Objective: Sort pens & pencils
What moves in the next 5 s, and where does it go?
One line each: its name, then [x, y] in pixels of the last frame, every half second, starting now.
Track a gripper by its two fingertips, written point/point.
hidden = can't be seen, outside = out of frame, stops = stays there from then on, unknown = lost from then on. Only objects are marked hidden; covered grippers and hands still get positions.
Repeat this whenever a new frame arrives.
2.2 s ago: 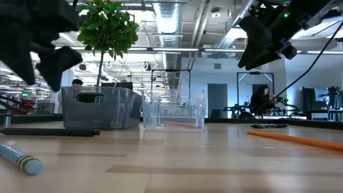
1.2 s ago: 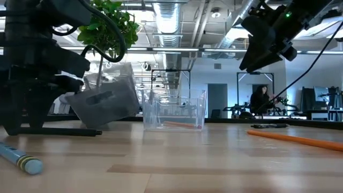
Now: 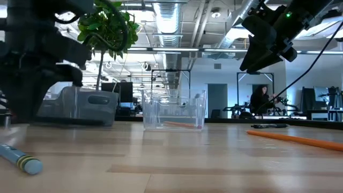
solid black pen: [61, 121] [73, 96] [81, 68] [77, 90] [79, 101] hidden hidden hidden hidden hidden hidden
robot's left gripper: [26, 121]/[25, 121] [49, 88]/[47, 88] [59, 69]/[58, 69] [54, 90]/[53, 90] [61, 103]/[59, 104] [62, 102]/[58, 103] [92, 60]/[90, 60] [87, 43]/[85, 42] [82, 48]/[80, 47] stops
robot's right gripper: [241, 70]/[248, 72] [241, 70]/[248, 72] [241, 70]/[248, 72] [241, 70]/[248, 72] [241, 70]/[248, 72] [241, 70]/[248, 72] [249, 83]/[257, 87] [246, 88]/[256, 92] [244, 88]/[256, 93] stops

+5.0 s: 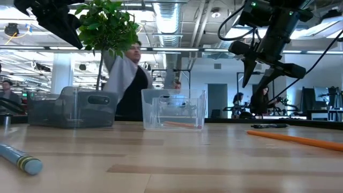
black click pen with rubber grip: [270, 126] [270, 126] [270, 126] [270, 126] [270, 126] [270, 126] [270, 126] [261, 124] [270, 125] [281, 126] [291, 128]
robot's right gripper: [243, 87]/[255, 92] [243, 87]/[256, 93] [243, 87]/[255, 92] [243, 87]/[253, 92] [241, 87]/[252, 91] [256, 94]/[261, 95] [258, 123]/[266, 120] [246, 124]/[256, 123] [252, 125]/[264, 125] [256, 126]/[275, 128] [260, 127]/[284, 130]

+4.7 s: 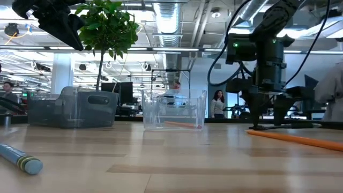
black click pen with rubber grip: [285, 127] [295, 129] [293, 131] [289, 131] stops
robot's left gripper: [82, 50]/[80, 49] [82, 50]/[80, 49] [79, 50]/[77, 48] [74, 51]/[71, 49] [73, 51]/[70, 50] [74, 52]/[71, 50] [79, 48]/[76, 46] [85, 55]/[82, 53] [92, 71]/[89, 70] [96, 65]/[92, 64] [95, 65]/[92, 64]
robot's right gripper: [257, 127]/[278, 129] [260, 126]/[286, 131] [256, 126]/[282, 134] [242, 118]/[265, 126] [228, 81]/[246, 84] [199, 54]/[208, 62] [228, 84]/[232, 82] [280, 95]/[276, 91] [323, 112]/[309, 106] [324, 136]/[307, 128] [329, 142]/[313, 138]

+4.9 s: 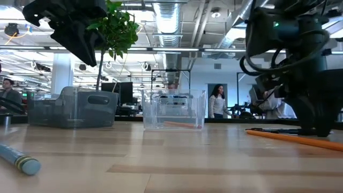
black click pen with rubber grip: [289, 131] [289, 131] [272, 127] [241, 107] [201, 74] [173, 49] [163, 38] [165, 43] [162, 39] [161, 39] [160, 36]
robot's left gripper: [95, 65]/[92, 64] [96, 66]/[92, 64] [97, 65]/[93, 63] [99, 64]/[95, 63] [120, 45]/[116, 44] [119, 51]/[112, 50] [123, 50]/[115, 56] [135, 34]/[127, 44] [142, 22]/[136, 32] [148, 40]/[142, 48] [152, 28]/[143, 44]
robot's right gripper: [331, 142]/[313, 137] [315, 140]/[310, 138] [302, 134]/[300, 133] [270, 125]/[269, 125] [207, 74]/[207, 75] [186, 61]/[186, 62] [171, 49]/[172, 51] [171, 51]/[172, 53] [166, 46]/[168, 49] stops

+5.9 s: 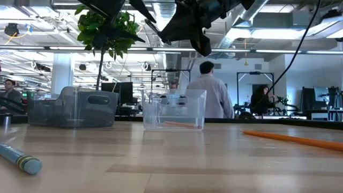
black click pen with rubber grip: [158, 32] [155, 30] [155, 30] [155, 29] [147, 33] [137, 39] [124, 48] [100, 55] [82, 65] hidden hidden
robot's left gripper: [155, 23]/[146, 41] [153, 27]/[150, 33] [153, 30]/[152, 32] [152, 29]/[151, 31] [142, 38]/[142, 39] [130, 48]/[130, 49] [121, 55]/[121, 55] [99, 61]/[100, 61] [83, 70]/[85, 69] [79, 84]/[81, 84] [81, 101]/[83, 100]
robot's right gripper: [162, 37]/[163, 41] [160, 34]/[162, 38] [160, 32]/[161, 37] [159, 30]/[163, 39] [180, 22]/[186, 39] [218, 48]/[223, 49] [232, 82]/[236, 79] [242, 93]/[244, 88] [249, 93]/[245, 86] [255, 91]/[247, 84] [260, 91]/[251, 84]

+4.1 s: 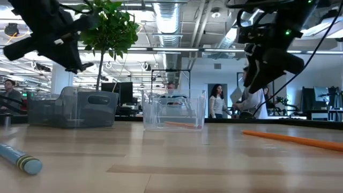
robot's left gripper: [79, 73]/[81, 72] [79, 89]/[82, 88] [81, 102]/[83, 101] [78, 103]/[83, 101] [93, 64]/[97, 62] [128, 27]/[129, 24] [129, 30]/[129, 28] [114, 47]/[111, 47] [121, 52]/[115, 54] [125, 58]/[115, 60] [123, 65]/[114, 67]
robot's right gripper: [250, 92]/[245, 86] [257, 91]/[248, 84] [260, 91]/[251, 84] [261, 91]/[251, 84] [268, 93]/[261, 87] [257, 86]/[255, 89] [266, 83]/[269, 90] [255, 73]/[266, 89] [244, 80]/[257, 93] [265, 84]/[284, 98] [290, 89]/[311, 102]

